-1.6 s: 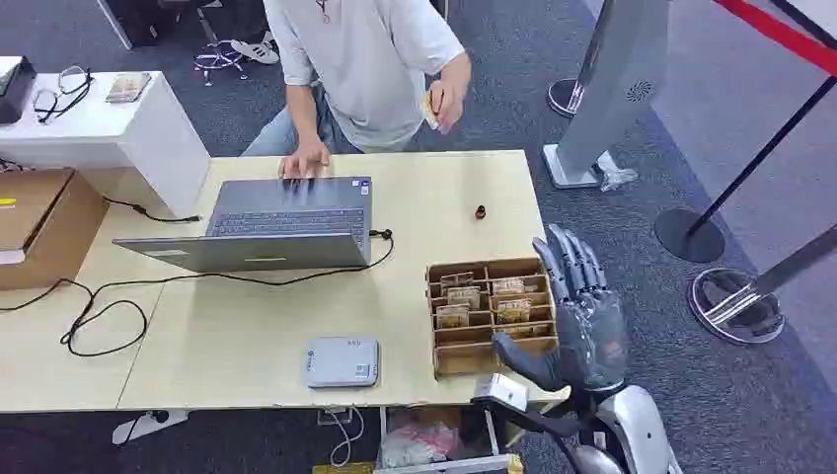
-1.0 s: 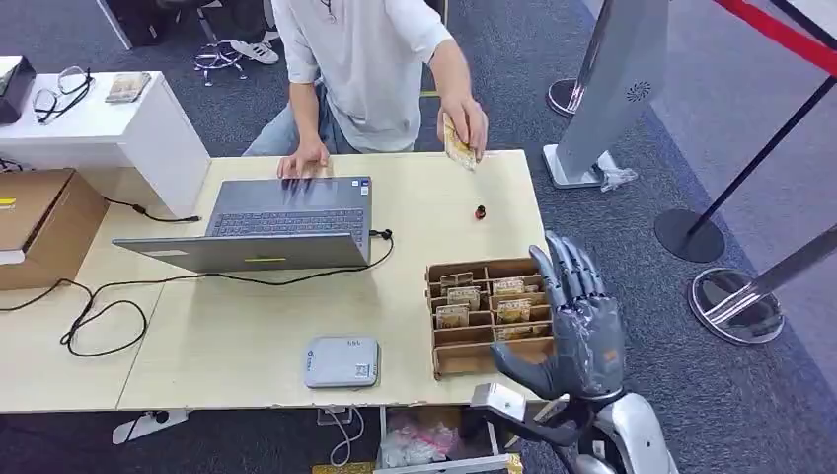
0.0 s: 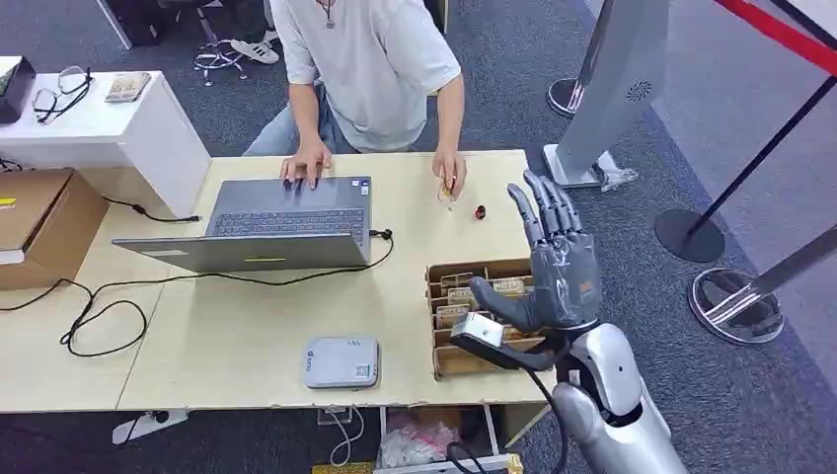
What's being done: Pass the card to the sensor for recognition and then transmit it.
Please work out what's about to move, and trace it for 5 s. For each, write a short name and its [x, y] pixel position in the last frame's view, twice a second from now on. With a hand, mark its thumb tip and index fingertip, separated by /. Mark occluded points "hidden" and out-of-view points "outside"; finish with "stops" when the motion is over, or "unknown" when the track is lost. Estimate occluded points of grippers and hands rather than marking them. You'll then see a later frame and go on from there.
yellow printed card: [446, 191] [462, 189] [477, 187] [479, 200] [481, 213] [483, 208] [485, 203] [481, 202] [473, 204] [449, 249] [417, 287]
gray laptop: [267, 229] [267, 229] [267, 229] [267, 229] [267, 229] [267, 229] [267, 229] [267, 229] [267, 229] [288, 206] [299, 189]
robot hand: [476, 283]/[511, 187] [478, 278]/[515, 185] [480, 274]/[519, 183] [485, 255]/[510, 162] [490, 236]/[501, 141] [489, 222]/[497, 160] [488, 208]/[493, 180] [482, 205]/[483, 190] [472, 208]/[469, 195] [447, 253]/[443, 237] [420, 288]/[415, 271]
human hand on the left: [328, 165]/[313, 187] [327, 166]/[309, 187] [326, 166]/[306, 187] [326, 166]/[307, 187] [327, 165]/[307, 187] [327, 165]/[307, 187] [327, 165]/[306, 187] [289, 170]/[272, 191] [225, 179]/[216, 198] [243, 160]/[235, 177] [251, 144]/[245, 162]
human hand on the right: [437, 173]/[449, 187] [449, 175]/[463, 183] [462, 177]/[477, 178] [461, 186]/[477, 192] [460, 195]/[477, 206] [465, 196]/[481, 201] [470, 197]/[485, 196] [424, 182]/[443, 195] [343, 156]/[370, 196] [354, 138]/[381, 174] [360, 124]/[386, 158]

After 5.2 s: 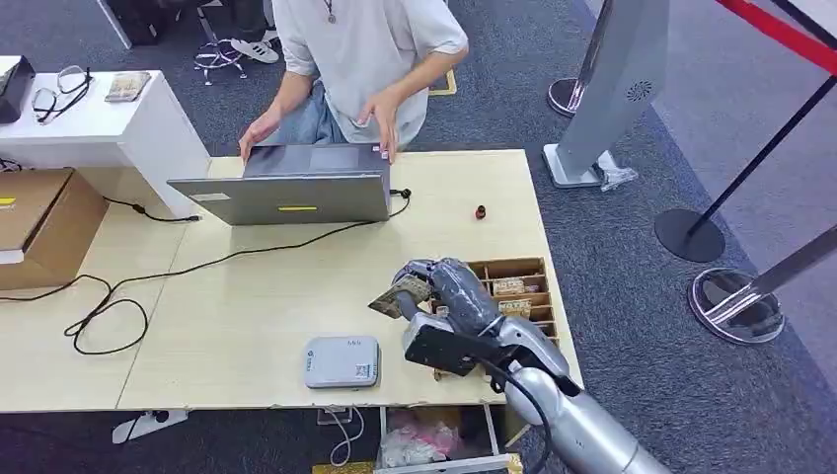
yellow printed card: [400, 297] [352, 313] [310, 333] [269, 353] [277, 346] [302, 338] [326, 342] [337, 347] [330, 352] stops
black laptop cable: [178, 278] [178, 278] [182, 270] [186, 262] stops
robot hand: [403, 299]/[398, 279] [353, 314]/[347, 296] [313, 327]/[306, 311] [273, 340]/[266, 326] [280, 338]/[271, 322] [306, 335]/[296, 319] [328, 339]/[319, 321] [339, 344]/[330, 326] [332, 349]/[322, 332] stops
human hand on the left: [251, 144]/[245, 162] [217, 156]/[209, 178] [217, 184]/[209, 202] [216, 212]/[209, 227] [237, 175]/[228, 189] [254, 150]/[240, 170] stops
human hand on the right: [360, 124]/[386, 158] [392, 144]/[399, 170] [386, 155]/[397, 190] [380, 167]/[395, 211] [376, 158]/[398, 201] [369, 138]/[395, 175] [370, 137]/[394, 167] [374, 139]/[394, 167] [377, 140]/[394, 169] [379, 141]/[395, 172] [383, 139]/[395, 168]

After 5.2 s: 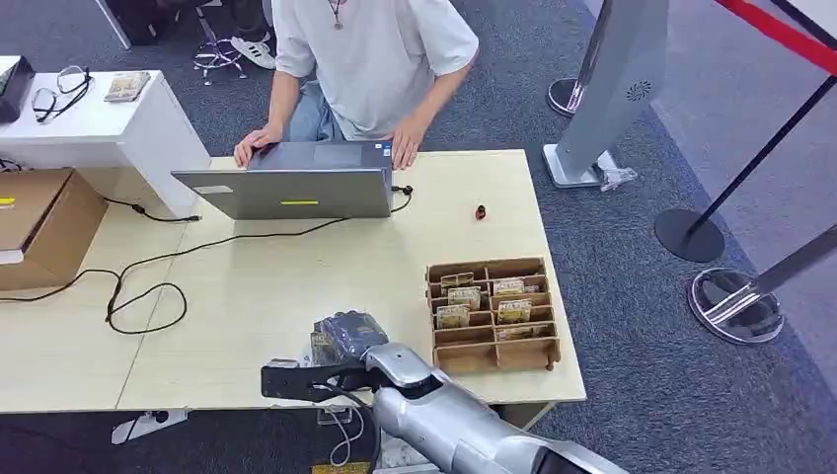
yellow printed card: [328, 352] [332, 351] [322, 339] [322, 277] [361, 173] [384, 120] [368, 118] hidden hidden hidden hidden
robot hand: [330, 350]/[318, 331] [333, 348]/[321, 330] [324, 338]/[314, 318] [323, 279]/[320, 257] [356, 178]/[358, 156] [373, 126]/[369, 106] [356, 127]/[345, 108] [333, 155]/[330, 88] [352, 174]/[352, 81] [404, 175]/[395, 92] [449, 183]/[436, 106]
human hand on the left: [256, 144]/[245, 165] [278, 136]/[264, 153] [322, 128]/[308, 143] [337, 132]/[328, 155] [333, 131]/[326, 155] [334, 132]/[326, 155] [337, 133]/[327, 155] [336, 133]/[326, 155] [313, 135]/[303, 155] [277, 139]/[266, 155] [249, 143]/[237, 155]
human hand on the right: [385, 138]/[395, 166] [374, 129]/[380, 151] [358, 119]/[360, 132] [342, 104]/[343, 114] [335, 101]/[338, 111] [361, 138]/[369, 151] [355, 116]/[354, 128] [341, 85]/[331, 98] [333, 82]/[325, 96] [335, 100]/[336, 115] [336, 114]/[344, 131]

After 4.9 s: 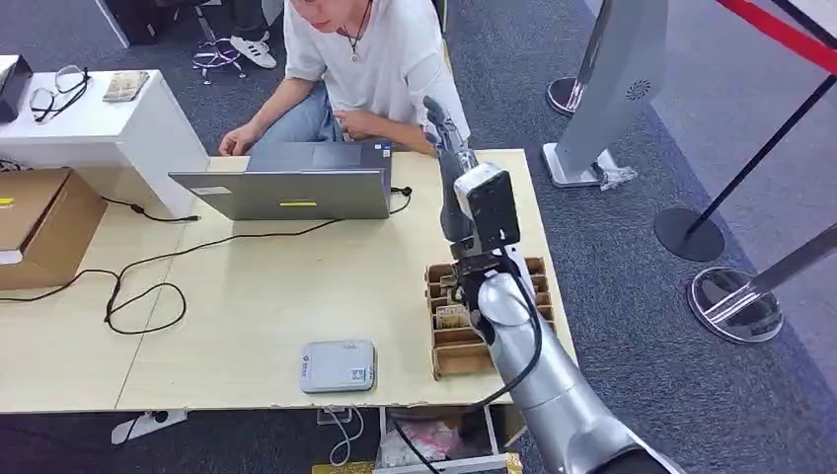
robot hand: [445, 177]/[429, 101] [469, 207]/[463, 129] [493, 237]/[496, 157] [518, 268]/[526, 185] [544, 300]/[549, 214] [570, 331]/[573, 242] [582, 318]/[555, 227] [573, 300]/[532, 219] [550, 322]/[508, 244] [534, 333]/[496, 256] [523, 329]/[492, 254]

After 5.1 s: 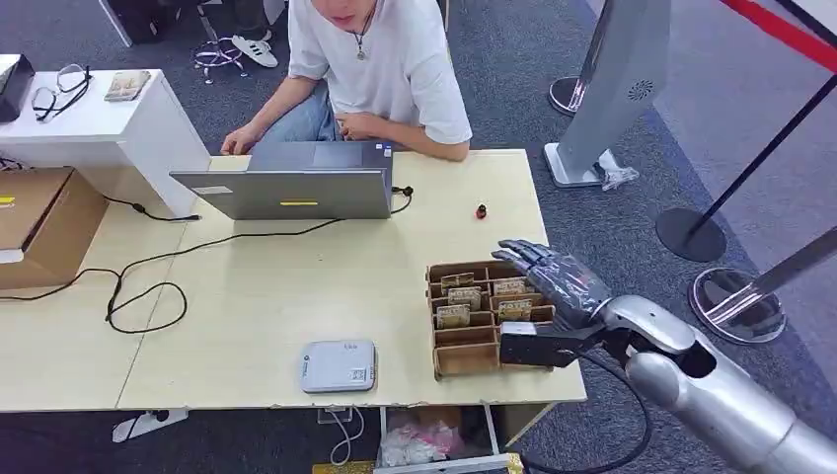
robot hand: [521, 329]/[492, 254] [522, 327]/[493, 254] [522, 327]/[493, 254] [521, 334]/[493, 262] [518, 336]/[493, 267] [523, 335]/[501, 280] [514, 330]/[490, 276] [502, 318]/[489, 276] [502, 312]/[487, 272] [518, 326]/[502, 284] [527, 334]/[511, 291]

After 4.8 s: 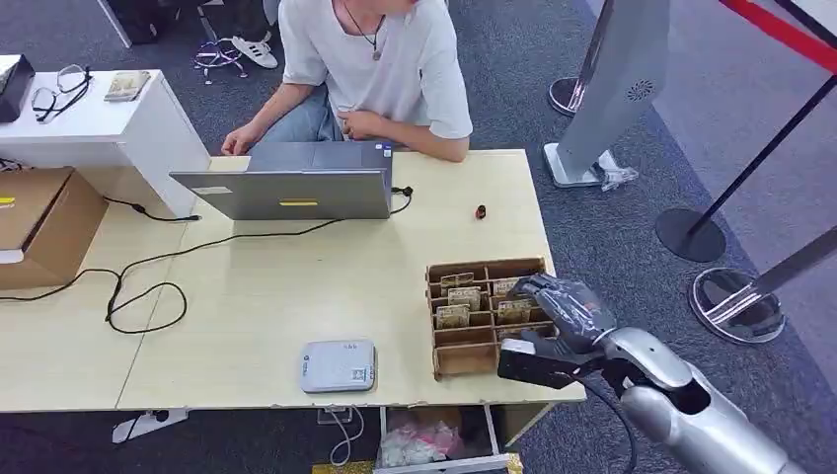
yellow printed card: hidden hidden hidden hidden hidden hidden hidden hidden [420, 130] [421, 151] [415, 165]
yellow printed card: [514, 314] [514, 314] [514, 314] [514, 314] [514, 314] [514, 314] [515, 317] [514, 289] [498, 223] [444, 172] [415, 166]
robot hand: [527, 334]/[511, 291] [528, 335]/[511, 291] [528, 336]/[510, 292] [528, 336]/[509, 293] [523, 338]/[504, 295] [517, 329]/[502, 296] [514, 319]/[509, 306] [519, 290]/[512, 277] [510, 226]/[504, 214] [462, 173]/[457, 161] [432, 174]/[417, 138]
human hand on the right: [340, 114]/[347, 131] [340, 114]/[346, 131] [340, 114]/[346, 131] [340, 114]/[345, 131] [340, 114]/[345, 131] [340, 114]/[345, 131] [340, 114]/[345, 131] [333, 118]/[342, 133] [388, 117]/[370, 127] [424, 136]/[387, 147] [415, 154]/[385, 151]

